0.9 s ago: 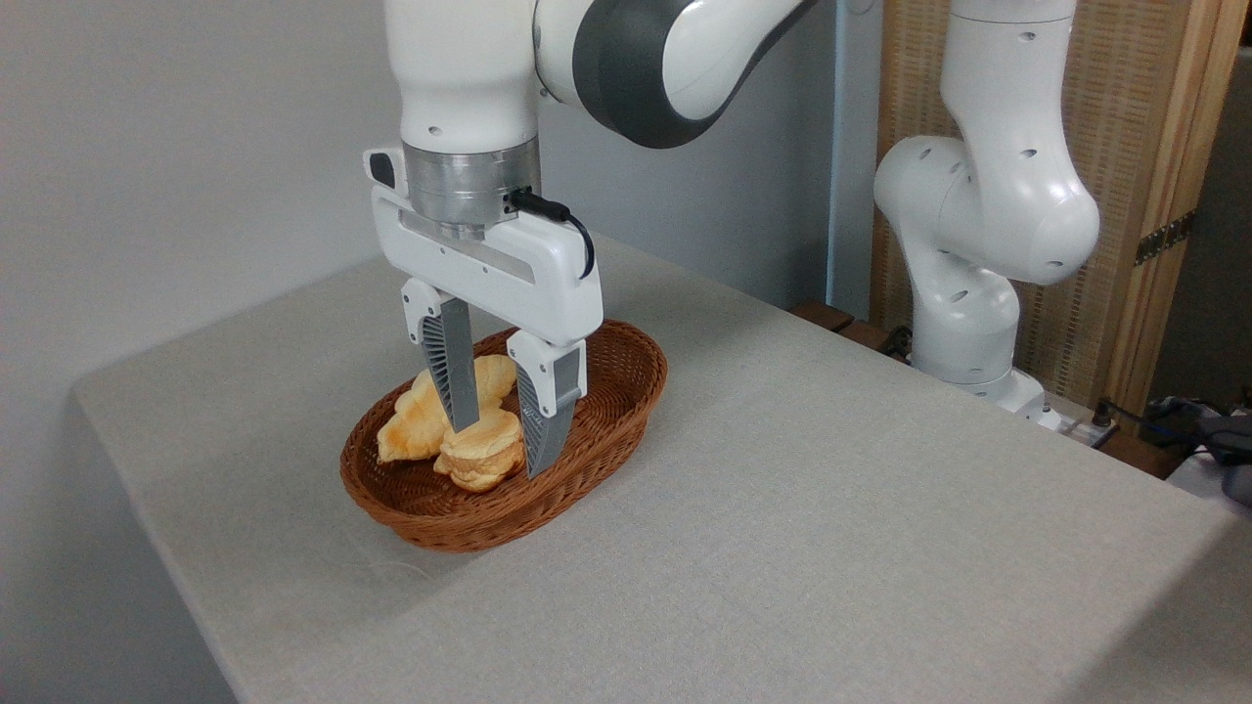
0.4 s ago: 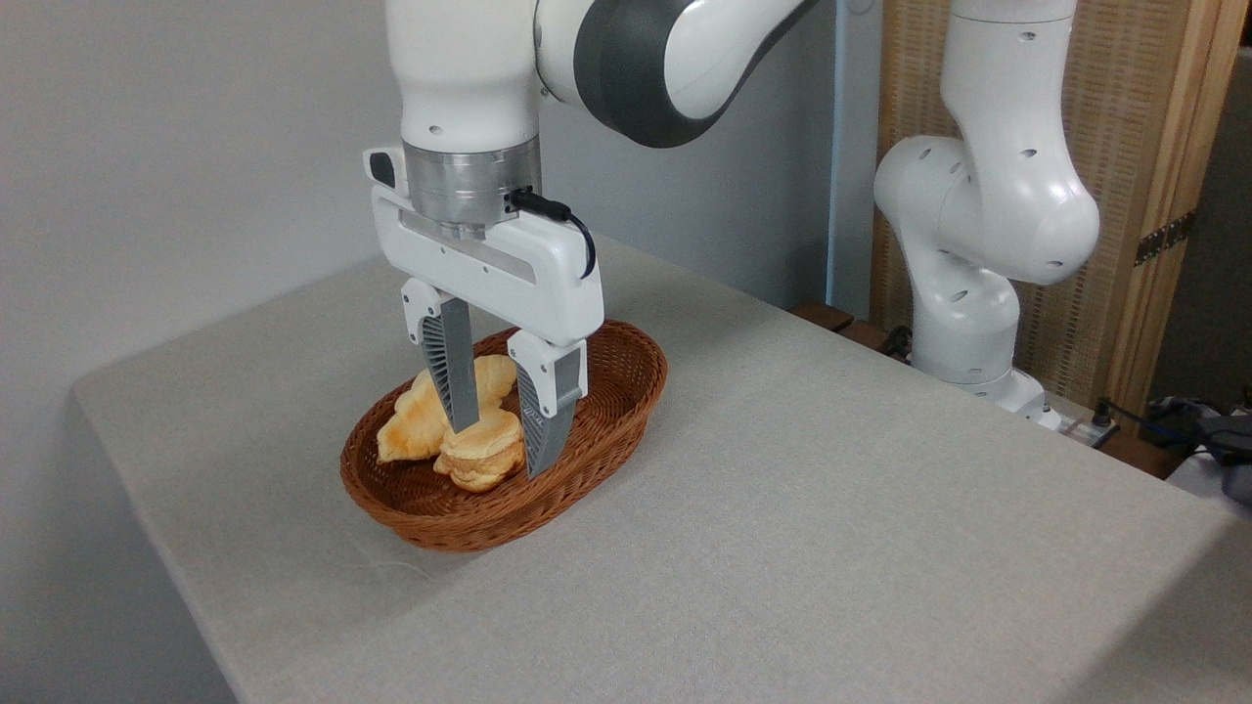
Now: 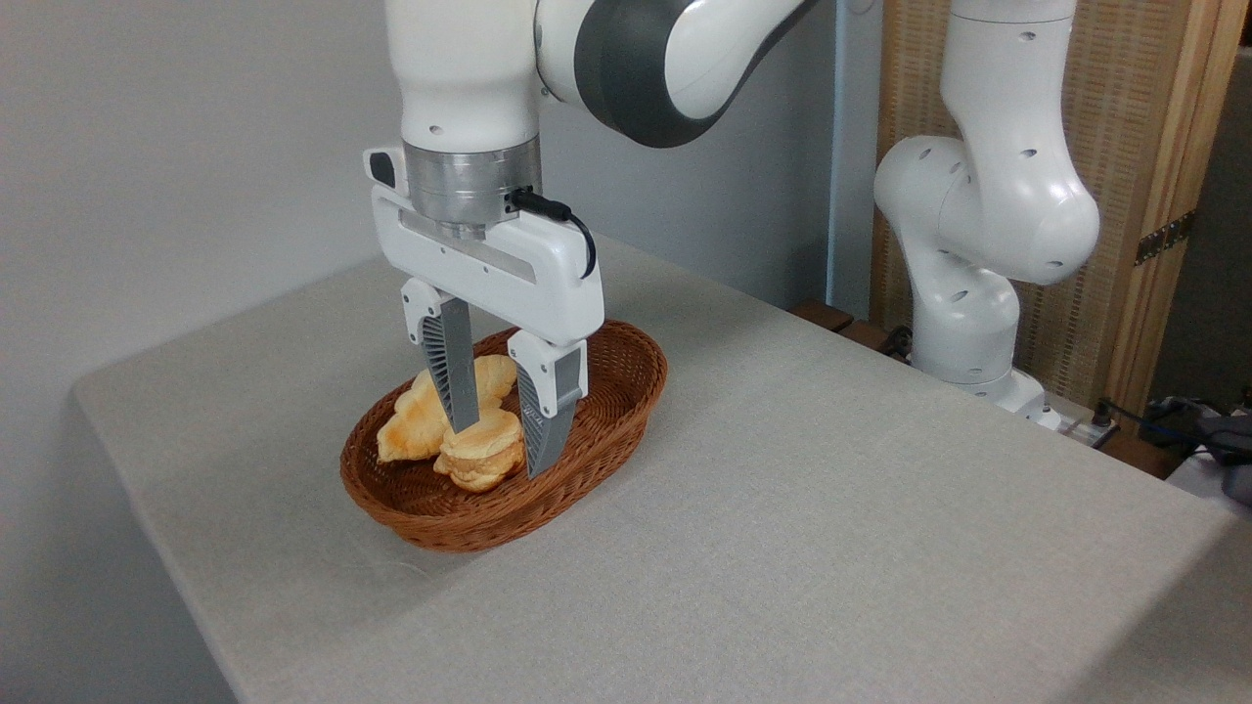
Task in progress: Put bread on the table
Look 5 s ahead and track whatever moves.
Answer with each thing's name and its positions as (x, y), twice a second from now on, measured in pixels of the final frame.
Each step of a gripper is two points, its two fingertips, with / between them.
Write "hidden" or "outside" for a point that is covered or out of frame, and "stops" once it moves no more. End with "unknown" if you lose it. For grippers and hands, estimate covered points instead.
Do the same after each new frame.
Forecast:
long leaf-shaped bread: (444, 409) (444, 409) (444, 409) (444, 409) (445, 410) (448, 411) (448, 406) (441, 396) (458, 405) (507, 440) (556, 475)
robot gripper: (464, 428)/(536, 475) (452, 413)/(520, 458) (413, 368)/(466, 417) (425, 377)/(468, 418) (433, 385)/(468, 418) (435, 388)/(461, 413) (432, 384)/(450, 401) (425, 372)/(443, 389) (441, 380)/(460, 397) (486, 413)/(509, 430) (532, 445)/(558, 464)

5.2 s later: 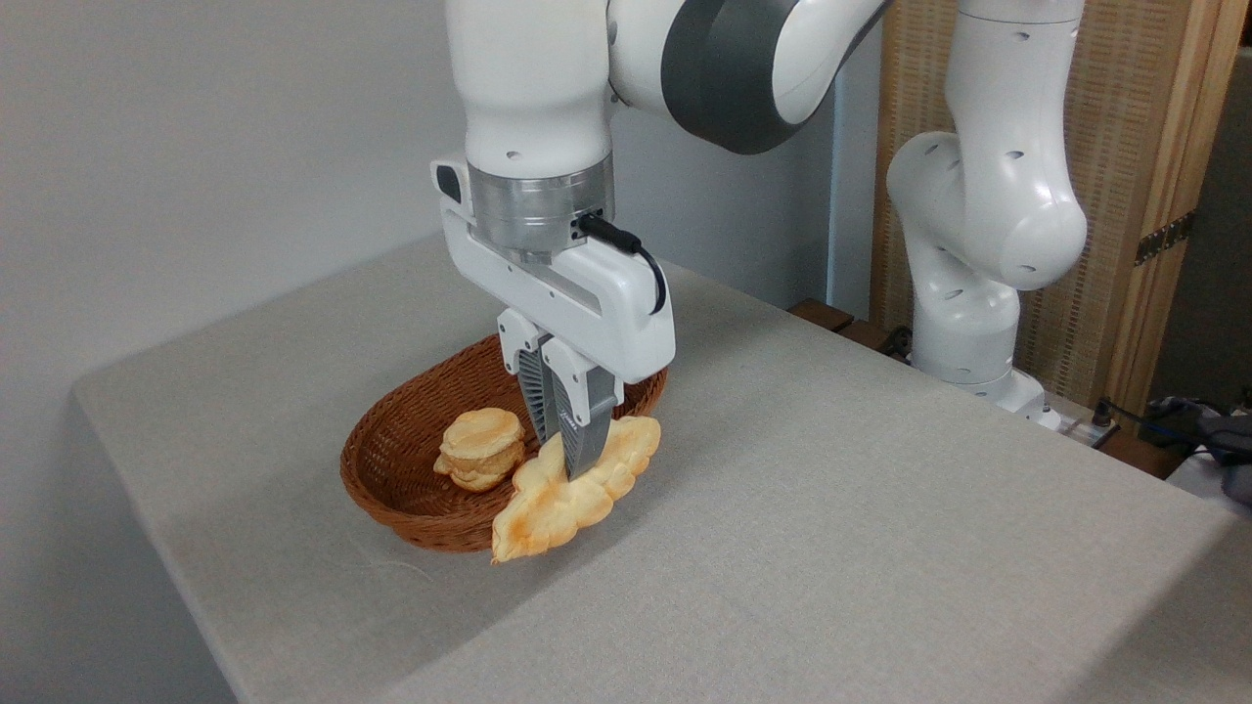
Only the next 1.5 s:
long leaf-shaped bread: (575, 489) (563, 522) (551, 555) (542, 581)
robot gripper: (550, 458)/(577, 477) (541, 451)/(585, 484) (533, 445)/(592, 491) (526, 440)/(599, 497)

